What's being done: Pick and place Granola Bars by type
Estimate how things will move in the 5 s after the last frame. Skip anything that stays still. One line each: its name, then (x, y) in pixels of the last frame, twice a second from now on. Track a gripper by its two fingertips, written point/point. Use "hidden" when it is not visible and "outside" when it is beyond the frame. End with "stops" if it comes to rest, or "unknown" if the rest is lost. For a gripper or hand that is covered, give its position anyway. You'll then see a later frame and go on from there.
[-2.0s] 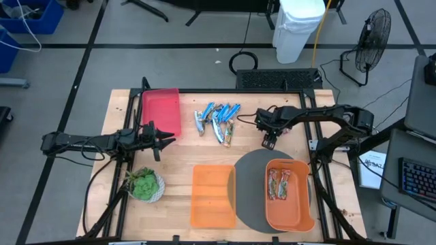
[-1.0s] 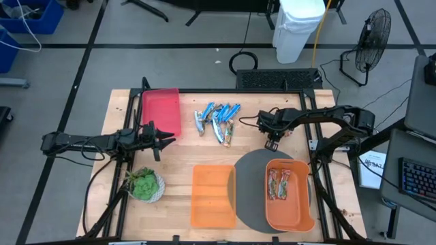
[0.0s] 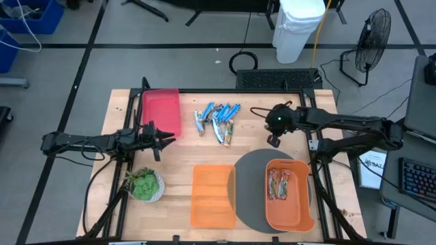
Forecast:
red-ended granola bar: hidden hidden hidden (266, 140) (266, 142) (270, 152) (274, 164) (276, 175) (279, 183) (282, 184) hidden
robot's right gripper: (267, 127)/(267, 127) (267, 124)/(267, 124) (265, 130)/(265, 130) (267, 139)/(267, 139) (268, 140)/(268, 140) (278, 157)/(278, 157) (280, 165)/(280, 164) (276, 180)/(276, 179) (277, 188)/(277, 188) (279, 185)/(279, 185) (283, 183)/(283, 183)

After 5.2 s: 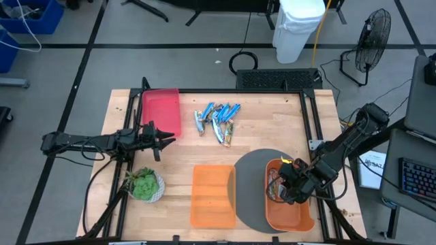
robot's right gripper: (282, 184)/(282, 183) (282, 184)/(283, 183) (277, 177)/(278, 174) (276, 141)/(277, 139) (269, 137)/(269, 135) (270, 122)/(270, 122) (276, 118)/(277, 117) (286, 117)/(286, 117) (284, 119)/(284, 119) (282, 120)/(282, 120) (280, 122)/(280, 122)

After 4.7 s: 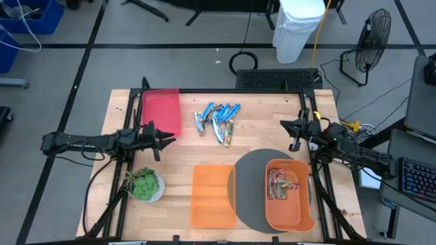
robot's left gripper: (175, 135)/(176, 139) (175, 135)/(176, 139) (175, 135)/(176, 139) (175, 135)/(176, 139) (175, 135)/(176, 139) (175, 135)/(176, 139) (175, 135)/(176, 139) (175, 135)/(176, 139) (175, 134)/(176, 139) (174, 132)/(175, 136) (167, 120)/(170, 123)
robot's right gripper: (281, 121)/(281, 121) (279, 123)/(279, 123) (277, 125)/(277, 125) (275, 127)/(275, 127) (275, 125)/(275, 125) (273, 129)/(273, 129) stops

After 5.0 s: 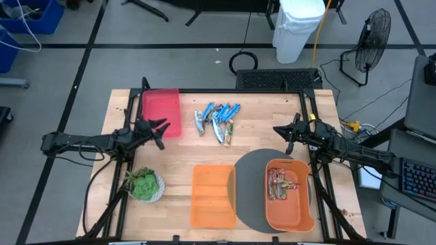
blue granola bar: (207, 112) (207, 112) (207, 112) (207, 112) (207, 112) hidden hidden hidden hidden (204, 104) (189, 104)
robot's left gripper: (167, 120)/(170, 123) (172, 125)/(173, 126) (174, 118)/(175, 118) (187, 113)/(187, 113) (202, 114)/(205, 117) (199, 117)/(203, 121) (199, 117)/(203, 121) (200, 117)/(201, 119) (203, 115)/(203, 115) (195, 108)/(195, 108) (169, 110)/(169, 110)

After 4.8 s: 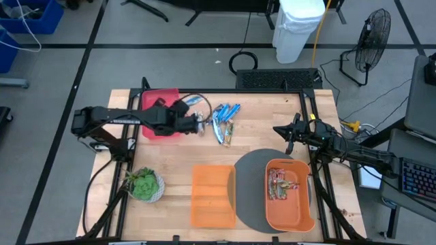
blue granola bar: (190, 103) (188, 105) (185, 108) (173, 96) (158, 98) (158, 109) hidden hidden hidden hidden (156, 115)
robot's left gripper: (177, 109)/(177, 109) (160, 111)/(161, 111) (167, 117)/(167, 117) (164, 102)/(164, 102) (154, 112)/(154, 112) (155, 120)/(155, 120) (152, 125)/(152, 125) (150, 124)/(152, 124) (162, 119)/(164, 120) (192, 121)/(193, 122) (200, 129)/(201, 131)

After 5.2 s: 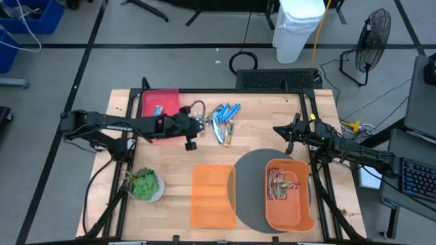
silver and blue granola bar: (199, 122) (199, 122) (199, 122) (199, 122) (199, 121) (198, 121) (197, 122) (197, 121) (196, 117) (192, 109) (189, 104)
robot's left gripper: (202, 124)/(203, 128) (199, 126)/(199, 135) (201, 130)/(201, 139) (200, 126)/(202, 134) (199, 125)/(203, 134) (199, 127)/(203, 132) (201, 131)/(202, 131) (201, 131)/(202, 131) (203, 124)/(203, 124) (197, 118)/(197, 119) (181, 115)/(181, 115)

